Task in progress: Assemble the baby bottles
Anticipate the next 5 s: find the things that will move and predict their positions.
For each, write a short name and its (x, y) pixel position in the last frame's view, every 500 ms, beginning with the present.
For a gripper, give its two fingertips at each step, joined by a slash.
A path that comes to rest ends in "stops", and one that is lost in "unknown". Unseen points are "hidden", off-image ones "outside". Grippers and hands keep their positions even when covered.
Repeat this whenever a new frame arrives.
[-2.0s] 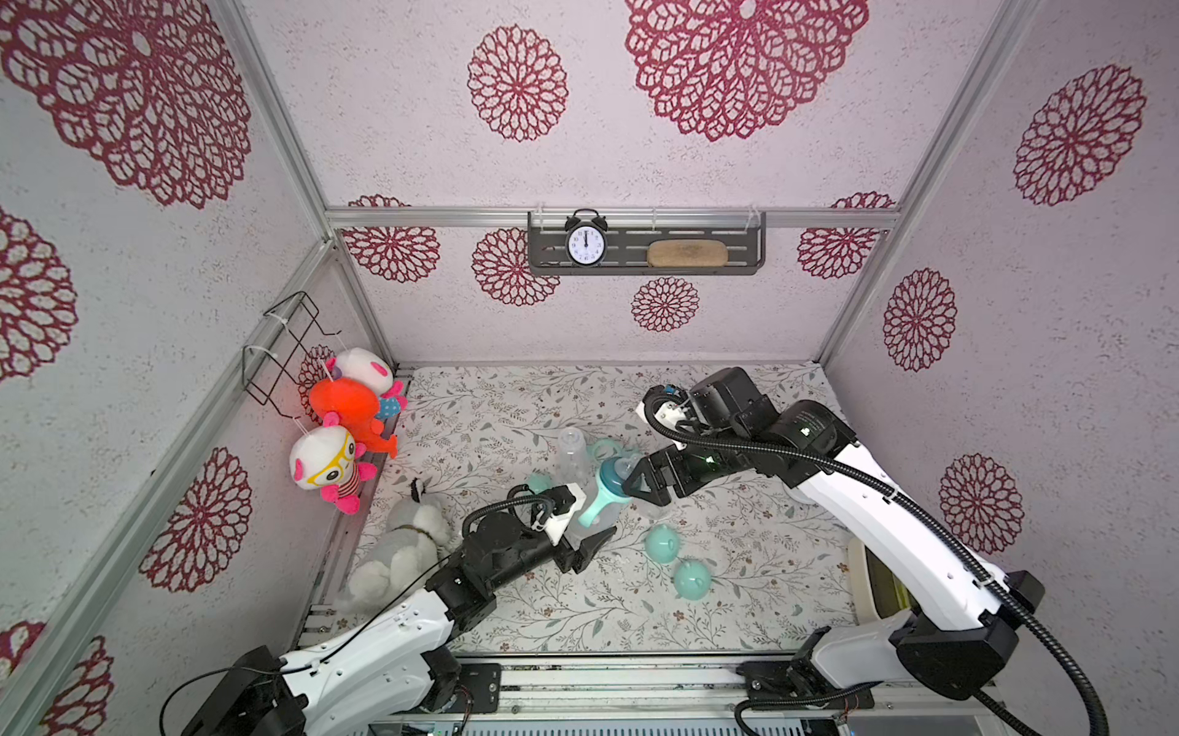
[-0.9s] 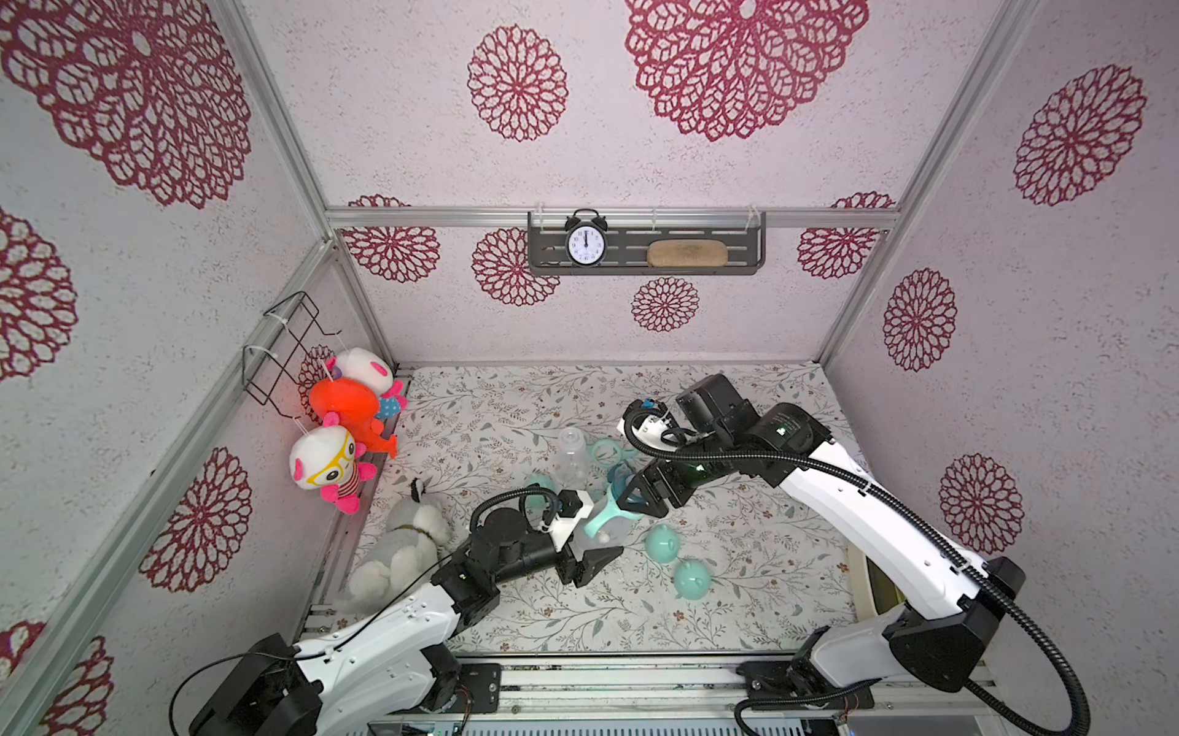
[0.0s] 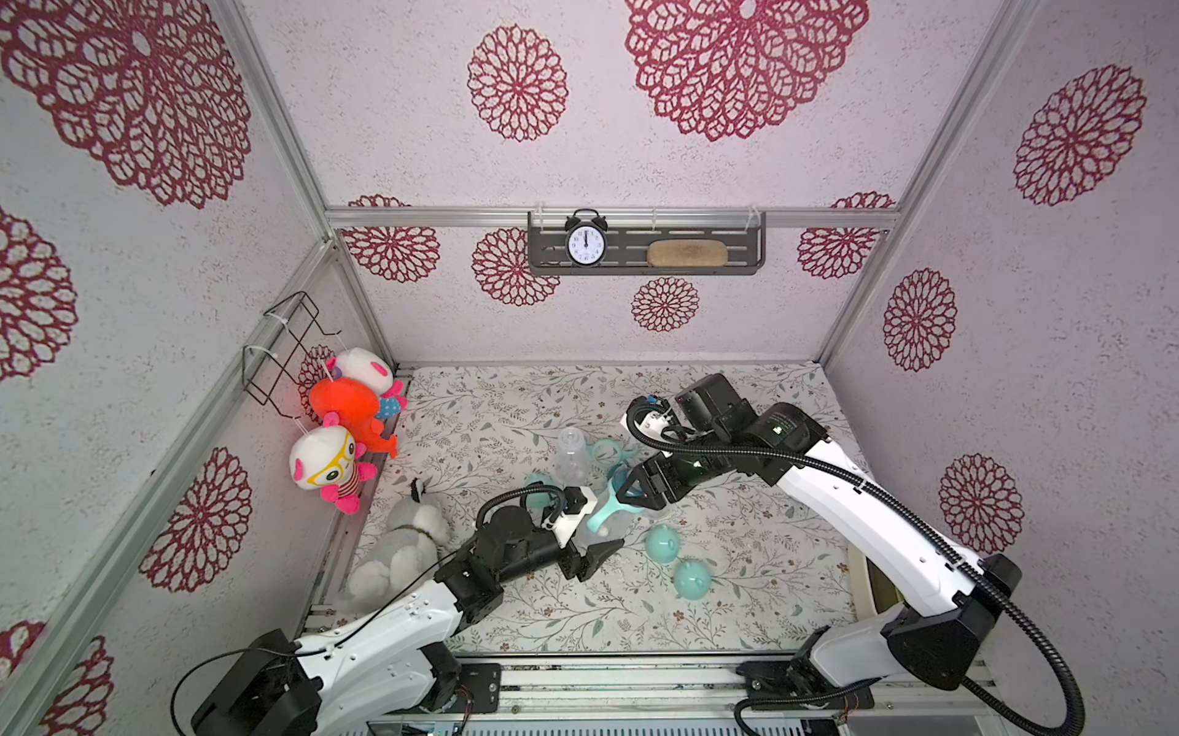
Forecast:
robot's right gripper: (619, 499)/(641, 483) (622, 490)/(653, 498) (616, 474)/(662, 478) (626, 486)/(654, 458) (620, 506)/(642, 481) (620, 503)/(639, 481) (623, 500)/(640, 480) (620, 496)/(639, 476) stops

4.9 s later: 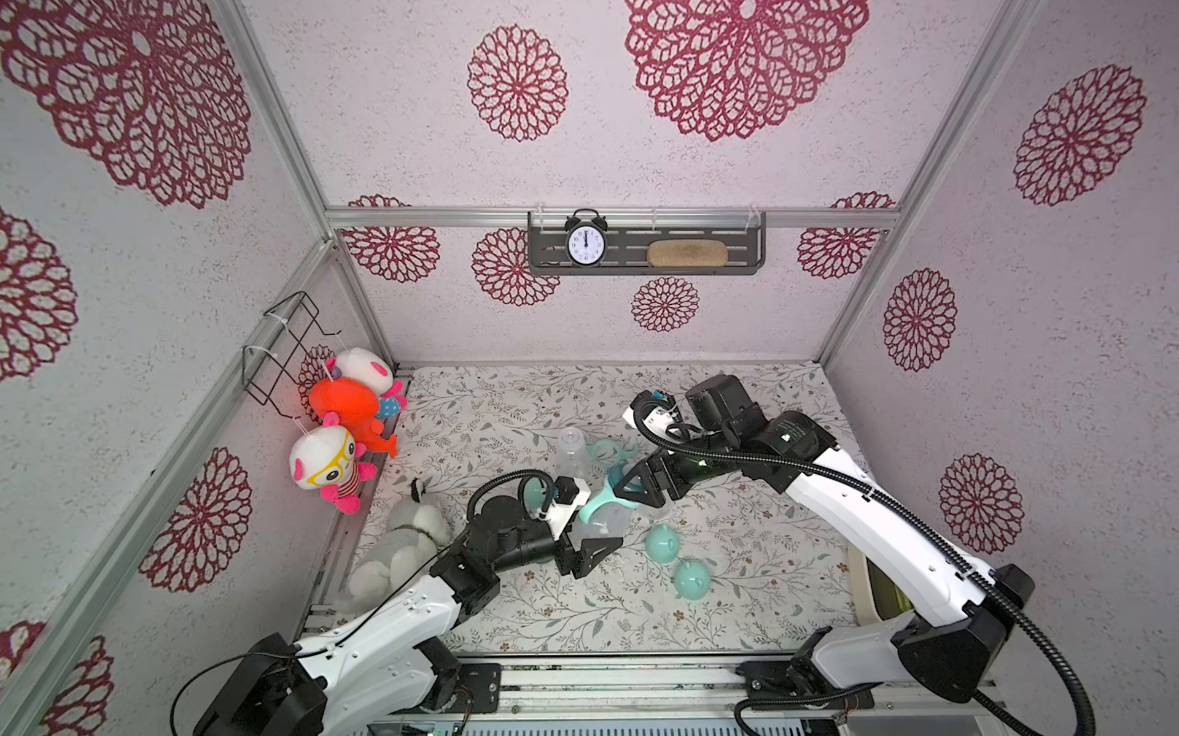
clear baby bottle body: (604, 515) (604, 517) (604, 517) (605, 513) (606, 508) (607, 508) (609, 507) (625, 504) (703, 490) (721, 490) (714, 483)
mint handle ring: (612, 493) (613, 495) (616, 495) (620, 491) (623, 488) (625, 490) (629, 492) (647, 494) (708, 492) (725, 492) (718, 483)
robot's left gripper: (600, 506)/(620, 541) (601, 508)/(623, 542) (595, 507)/(624, 540) (586, 500)/(619, 532) (587, 495)/(620, 527) (586, 493)/(620, 526) (588, 495)/(622, 527) (578, 491)/(620, 528) (542, 463)/(589, 484) (523, 472)/(570, 487) (521, 475)/(568, 489)
robot's right gripper: (615, 493)/(636, 476) (616, 492)/(636, 477) (622, 488)/(648, 486) (627, 479)/(653, 487) (614, 467)/(647, 483) (609, 471)/(638, 486) (609, 474)/(635, 486) (638, 470)/(668, 472) (694, 471)/(732, 466) (719, 475)/(755, 475) (708, 471)/(740, 469)

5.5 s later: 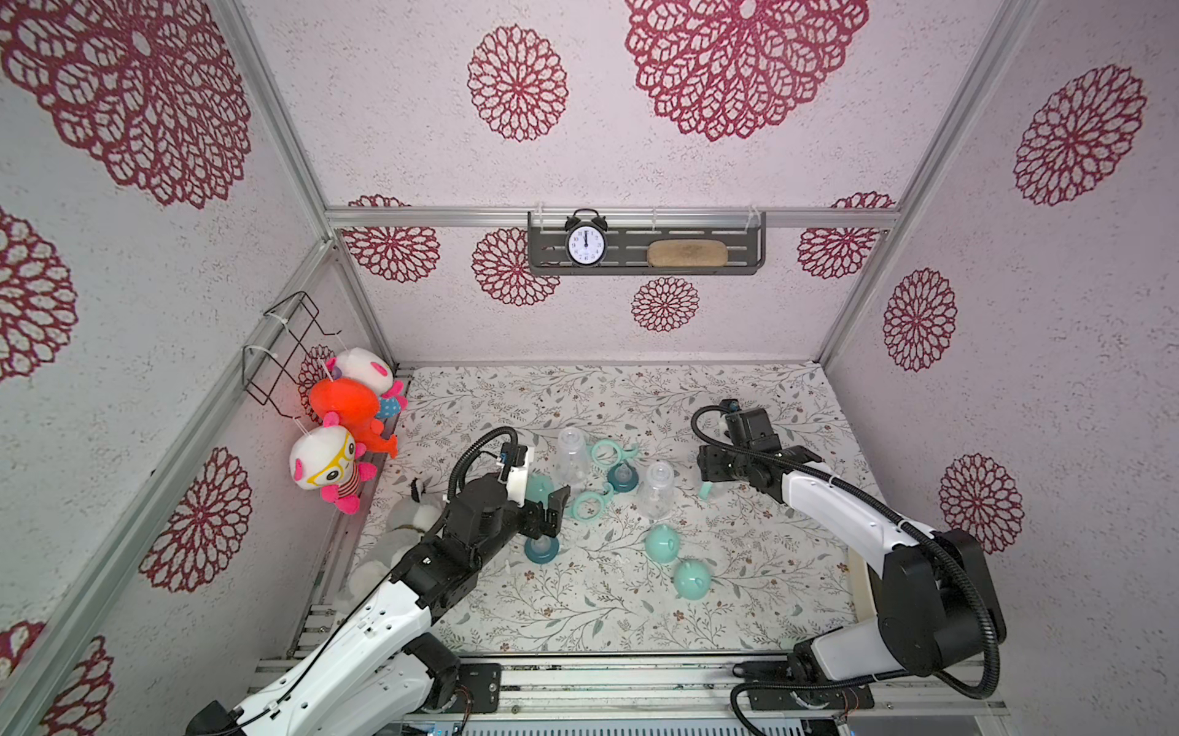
robot's right gripper: (701, 460)/(732, 458) (700, 455)/(734, 453) (698, 449)/(737, 446) (702, 452)/(748, 446) (690, 500)/(740, 493) (677, 552)/(722, 540) (675, 577)/(715, 567) (672, 585)/(707, 575) (676, 579)/(707, 570) (696, 516)/(729, 513) (719, 453)/(753, 451)

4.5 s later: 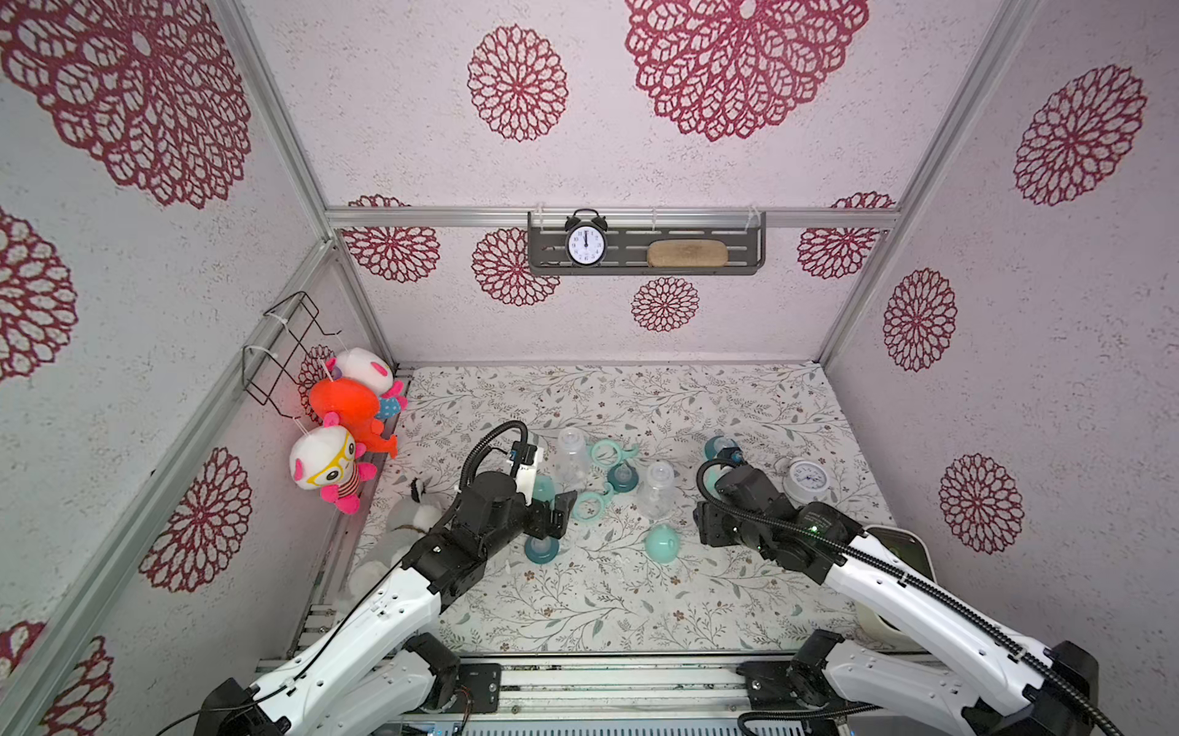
robot's right gripper: (696, 516)/(729, 513) (719, 453)/(753, 451) (718, 433)/(750, 431) (710, 437)/(741, 434) (710, 442)/(741, 439) stops

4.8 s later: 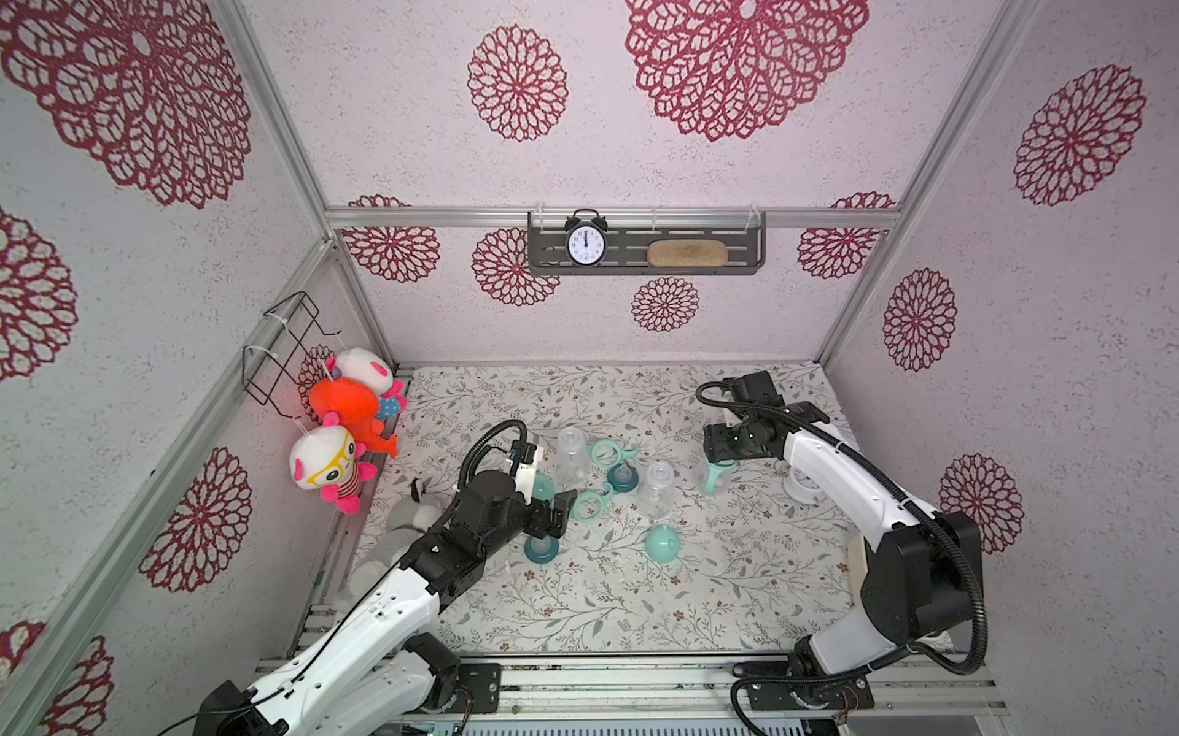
clear baby bottle body: (658, 488) (658, 488) (658, 488) (658, 488) (658, 488) (658, 488) (658, 488) (658, 488) (648, 487) (632, 485) (615, 484)
robot's left gripper: (529, 479)/(574, 494) (529, 479)/(574, 494) (529, 479)/(574, 494) (529, 479)/(574, 494) (526, 478)/(571, 491) (516, 480)/(562, 487) (516, 483)/(561, 490) (519, 486)/(563, 493) (524, 489)/(568, 497) (546, 494)/(584, 511) (585, 494)/(617, 529)
robot's right gripper: (707, 449)/(740, 446) (706, 450)/(738, 447) (707, 460)/(742, 457) (706, 437)/(743, 434) (684, 447)/(727, 437) (654, 473)/(695, 456) (640, 481)/(678, 464) (637, 494)/(672, 480) (640, 491)/(666, 480) (635, 484)/(660, 473) (615, 477)/(641, 462)

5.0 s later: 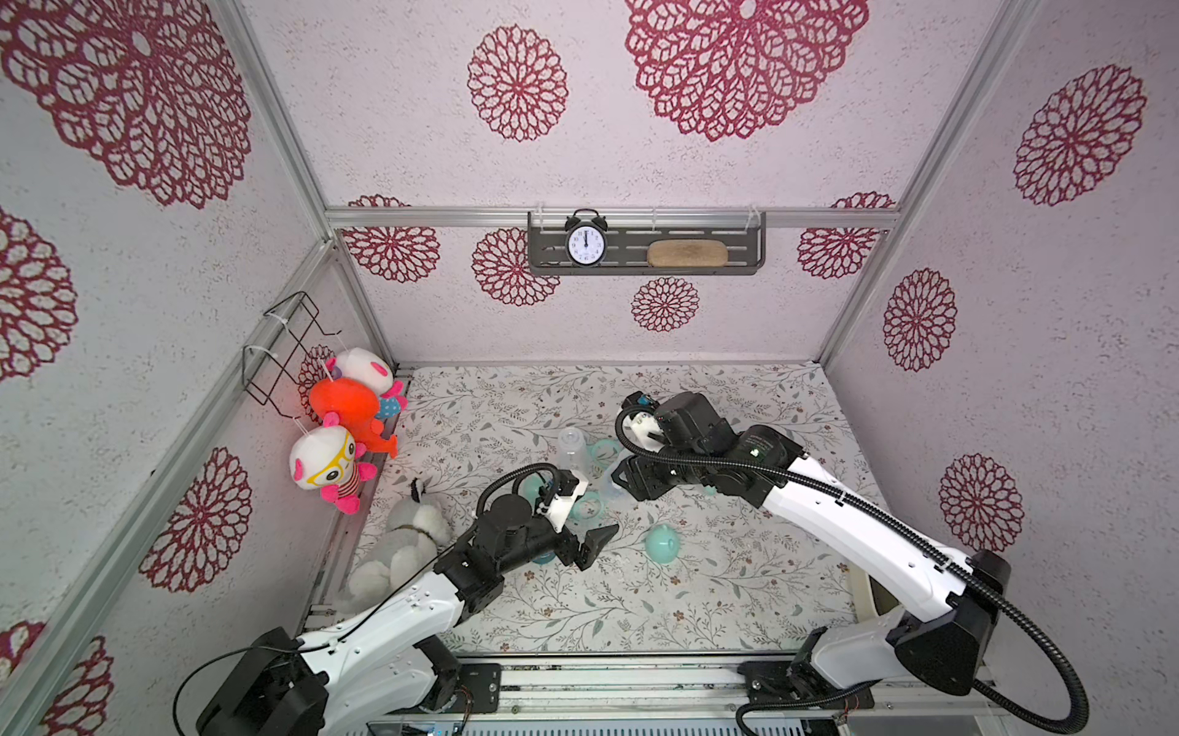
clear baby bottle body: (615, 484) (608, 494) (600, 504) (595, 508) (594, 505) (593, 504) (591, 504) (586, 499) (571, 480) (551, 477) (545, 478)
robot's left gripper: (585, 494)/(617, 529) (592, 484)/(623, 525) (593, 483)/(624, 525) (593, 483)/(624, 525) (593, 482)/(623, 523) (591, 479)/(623, 521) (593, 481)/(621, 518) (591, 480)/(619, 514) (560, 476)/(592, 504) (538, 475)/(573, 500) (532, 478)/(569, 502)
robot's right gripper: (615, 477)/(641, 462) (605, 491)/(630, 474) (595, 498)/(619, 481) (594, 497)/(618, 480) (594, 492)/(618, 475) (593, 492)/(617, 475) (592, 492)/(616, 475) (584, 488)/(618, 464) (621, 491)/(656, 468) (611, 521)/(642, 508) (591, 518)/(617, 513)

